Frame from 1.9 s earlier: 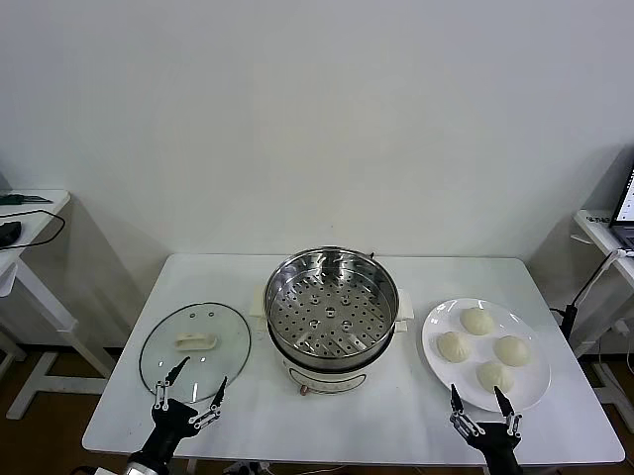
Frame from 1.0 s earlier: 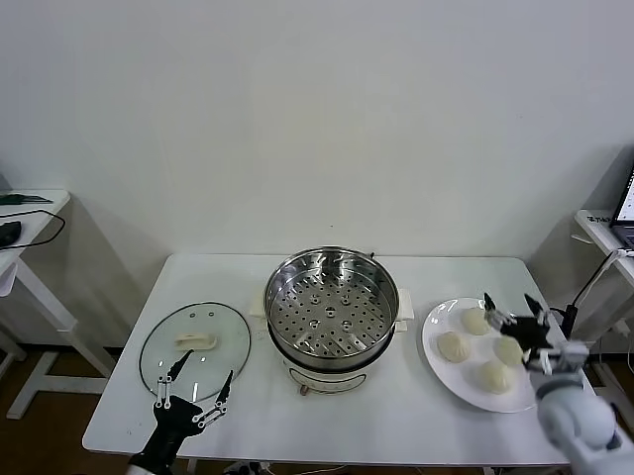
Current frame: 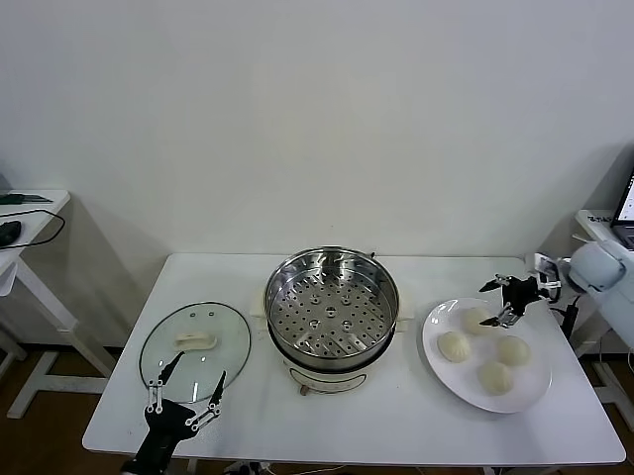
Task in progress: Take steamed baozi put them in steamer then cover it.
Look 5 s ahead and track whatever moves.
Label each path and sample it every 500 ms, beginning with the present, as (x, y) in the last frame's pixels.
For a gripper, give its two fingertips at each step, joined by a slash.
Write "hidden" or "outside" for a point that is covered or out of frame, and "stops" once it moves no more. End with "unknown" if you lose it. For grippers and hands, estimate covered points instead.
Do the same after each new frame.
white baozi: (477, 321) (477, 321) (469, 304) (461, 288) (395, 274) (340, 265) (331, 276) (324, 285) stops
robot's right gripper: (487, 299)/(489, 331) (480, 305)/(488, 336) (479, 310)/(485, 333) (440, 264)/(455, 287) (358, 245)/(386, 258) (324, 273)/(353, 278) (315, 286)/(346, 288) (323, 265)/(359, 274) (415, 259)/(438, 290) (460, 307)/(475, 340) (459, 329)/(471, 362)

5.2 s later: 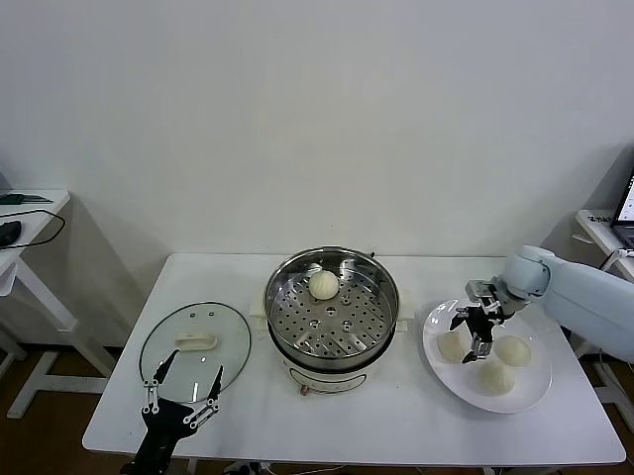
white baozi: (454, 346) (454, 346) (453, 321) (405, 280) (347, 289) (302, 309) (295, 316) stops
robot's right gripper: (456, 331)/(467, 363) (453, 334)/(463, 361) (447, 301)/(459, 325) (395, 264)/(413, 288) (327, 283)/(342, 305) (297, 303)/(311, 325) (293, 299)/(311, 329) (372, 262)/(393, 295) (476, 305)/(499, 339) (496, 350)/(518, 386) (493, 363)/(514, 397)

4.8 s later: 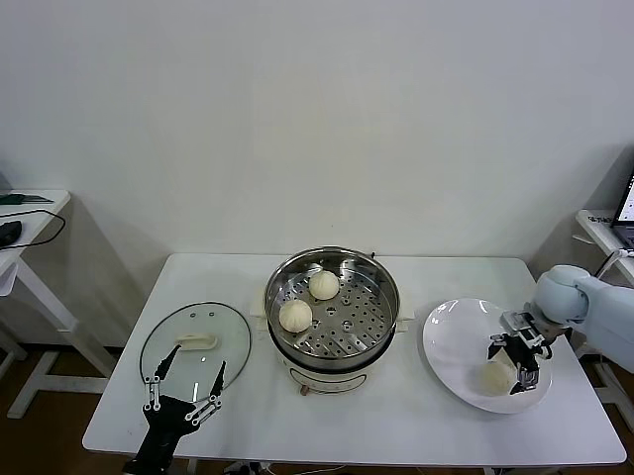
white baozi: (495, 377) (494, 375) (467, 316) (392, 275) (357, 303) (347, 325) (343, 335) stops
robot's right gripper: (495, 360)/(516, 396) (492, 365)/(509, 394) (460, 305)/(482, 332) (374, 259)/(406, 272) (343, 306)/(377, 305) (333, 333)/(366, 327) (329, 341)/(367, 332) (338, 299)/(377, 300) (433, 247)/(459, 277) (510, 303)/(526, 337) (518, 334)/(530, 368)

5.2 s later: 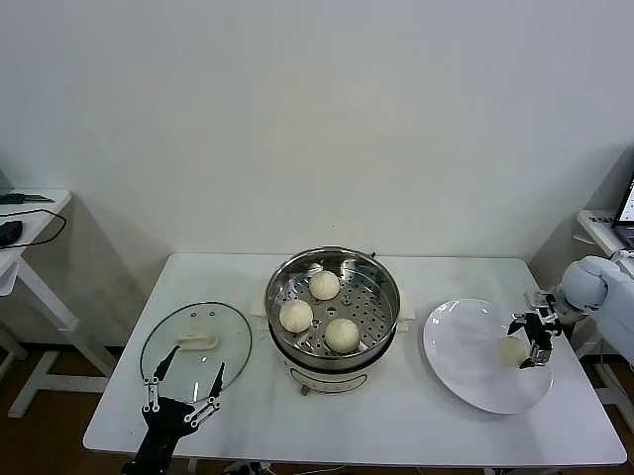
white baozi: (512, 350) (514, 347) (461, 310) (400, 269) (372, 280) (365, 292) (364, 298) stops
robot's left gripper: (175, 349)/(223, 366) (176, 348)/(223, 365) (177, 346)/(225, 363) (179, 344)/(227, 361) (177, 345)/(225, 361) (176, 345)/(224, 361) (176, 346)/(224, 362) (178, 345)/(225, 362) (173, 333)/(221, 350) (171, 313)/(217, 331) (167, 310)/(205, 329)
robot's right gripper: (515, 336)/(527, 370) (516, 338)/(525, 364) (479, 281)/(490, 307) (402, 252)/(415, 277) (373, 270)/(387, 294) (367, 283)/(381, 306) (365, 287)/(380, 311) (362, 279)/(381, 309) (335, 215)/(341, 255) (415, 150)/(382, 179) (513, 233)/(471, 237)

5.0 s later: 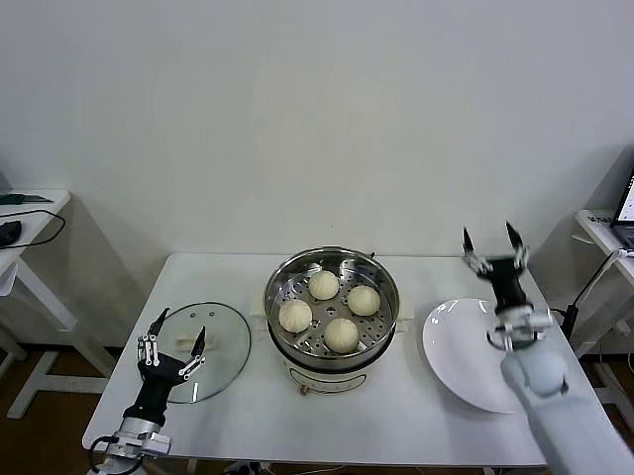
glass lid with white handle: (195, 352) (195, 352) (195, 352) (195, 352) (195, 352) (195, 352) (195, 351) (188, 343) (179, 332) (221, 307) (275, 278)
robot's left gripper: (167, 310)/(206, 328) (174, 329)/(196, 351) (184, 333)/(198, 354) (188, 324)/(200, 345) (190, 317)/(201, 337) (190, 311)/(201, 331) (193, 311)/(202, 328) (199, 318)/(202, 323) (188, 313)/(190, 315) (165, 256)/(168, 259) (258, 238)/(261, 242)
robot's right gripper: (511, 225)/(469, 230) (518, 293)/(476, 290) (517, 316)/(476, 311) (514, 324)/(473, 319) (512, 330)/(472, 324) (510, 332)/(470, 327) (509, 332)/(469, 326) (510, 331)/(469, 326) (505, 330)/(465, 325) (511, 326)/(469, 321) (515, 327)/(473, 321)

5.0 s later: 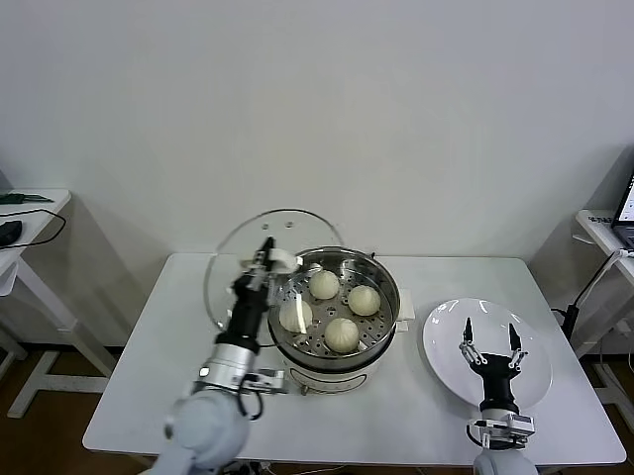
glass lid with white handle: (275, 278) (310, 287) (337, 295) (334, 297) stops
robot's left gripper: (258, 238)/(261, 242) (329, 247)/(331, 252) (344, 254)/(344, 258) (343, 257)/(343, 262) (342, 260)/(341, 265) (342, 263)/(342, 267) (341, 265)/(341, 269) (339, 262)/(339, 273) (337, 259)/(337, 282) (320, 266)/(324, 296) (258, 251)/(283, 282)

